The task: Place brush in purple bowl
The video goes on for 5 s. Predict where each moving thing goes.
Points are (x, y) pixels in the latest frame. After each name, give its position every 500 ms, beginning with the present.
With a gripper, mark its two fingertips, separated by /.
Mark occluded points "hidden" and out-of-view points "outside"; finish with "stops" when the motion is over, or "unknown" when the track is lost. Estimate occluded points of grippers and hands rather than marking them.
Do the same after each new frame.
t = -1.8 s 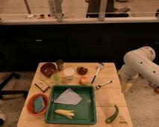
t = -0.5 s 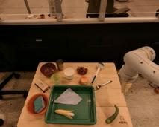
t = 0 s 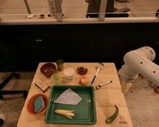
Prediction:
robot's right gripper: (122, 92)/(118, 74) (123, 92)/(117, 74) (122, 91)/(109, 75) (120, 90)/(105, 77) (117, 87)/(101, 75) (111, 83)/(95, 74) (110, 82)/(94, 74) (109, 82)/(94, 74) (104, 76)/(88, 70) (103, 74)/(89, 69) (101, 73)/(88, 69)

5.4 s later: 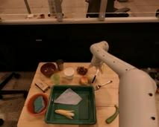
white dish brush: (97, 73) (97, 73) (97, 73) (97, 73) (97, 73) (97, 72) (97, 71) (98, 70) (96, 68) (92, 68) (87, 70)
robot's right gripper: (101, 74)/(87, 69) (101, 74)/(88, 70) (102, 73)/(89, 69) (102, 74)/(90, 70) (100, 73)/(93, 71) (97, 72)/(96, 72) (98, 70)/(97, 70) (99, 67)/(98, 67) (97, 66)/(96, 65) (92, 66)/(91, 66) (86, 67)/(86, 67)

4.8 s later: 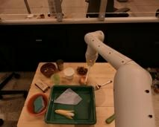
white dish brush: (89, 69) (83, 71) (82, 72) (80, 72) (76, 72) (66, 71) (59, 71) (57, 72) (54, 73) (47, 71) (44, 70)
robot's right gripper: (89, 66)/(88, 66) (83, 68)/(82, 68) (82, 69)/(81, 69) (82, 69)/(81, 69) (77, 69)/(76, 69) (64, 68)/(63, 68) (59, 68)/(57, 68) (57, 70)/(56, 70) (56, 71)/(55, 70) (48, 69)/(48, 69) (45, 69)/(44, 69)

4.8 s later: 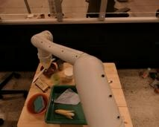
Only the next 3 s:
white dish brush: (44, 70) (44, 71) (44, 68) (44, 66) (46, 68) stops

